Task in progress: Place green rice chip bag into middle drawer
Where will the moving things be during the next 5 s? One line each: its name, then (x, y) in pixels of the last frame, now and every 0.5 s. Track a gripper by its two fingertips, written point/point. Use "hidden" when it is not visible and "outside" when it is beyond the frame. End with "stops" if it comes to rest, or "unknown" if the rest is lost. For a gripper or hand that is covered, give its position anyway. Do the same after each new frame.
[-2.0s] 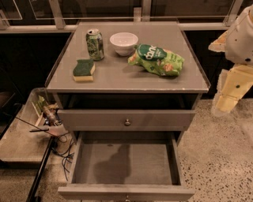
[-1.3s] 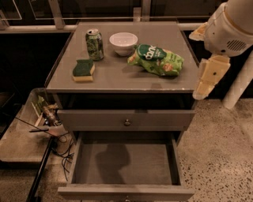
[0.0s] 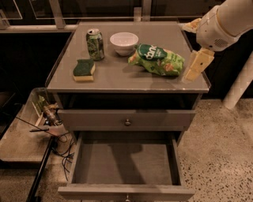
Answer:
green rice chip bag: (157, 60) (157, 60) (157, 60) (157, 60) (157, 60) (156, 59) (156, 58) (159, 58) (164, 56) (177, 61) (187, 73)
robot gripper: (183, 27)/(186, 81) (173, 28)/(173, 77) (162, 29)/(161, 72) (164, 37)/(159, 75) (162, 45)/(157, 74) (160, 51)/(157, 70) (159, 53)/(157, 66) (163, 52)/(161, 66) (169, 50)/(166, 65) (182, 54)/(179, 71) (192, 66)/(190, 84)

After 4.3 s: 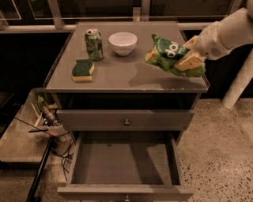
green rice chip bag: (174, 57) (184, 69) (182, 89) (175, 112) (167, 127) (159, 138) (151, 149) (144, 153) (140, 152) (139, 149) (137, 150)
robot gripper: (179, 50)/(176, 67) (189, 62)/(186, 80) (187, 82)/(185, 100) (180, 105)/(178, 124) (172, 120)/(170, 138) (164, 131)/(162, 148) (156, 141)/(154, 157) (149, 146)/(148, 162) (145, 147)/(143, 161) (144, 144)/(142, 159) (142, 144)/(140, 159)

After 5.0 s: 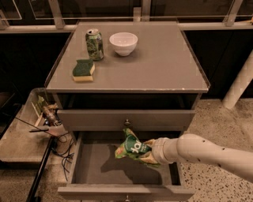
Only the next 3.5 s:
green rice chip bag: (137, 150) (136, 149) (135, 153) (134, 159) (134, 161) (134, 161) (133, 163) (132, 164)
robot gripper: (142, 144)/(140, 159) (140, 144)/(138, 157) (139, 148)/(137, 161) (138, 154)/(136, 166) (138, 155)/(136, 168) (138, 155)/(136, 168) (141, 149)/(137, 174) (144, 144)/(138, 181)

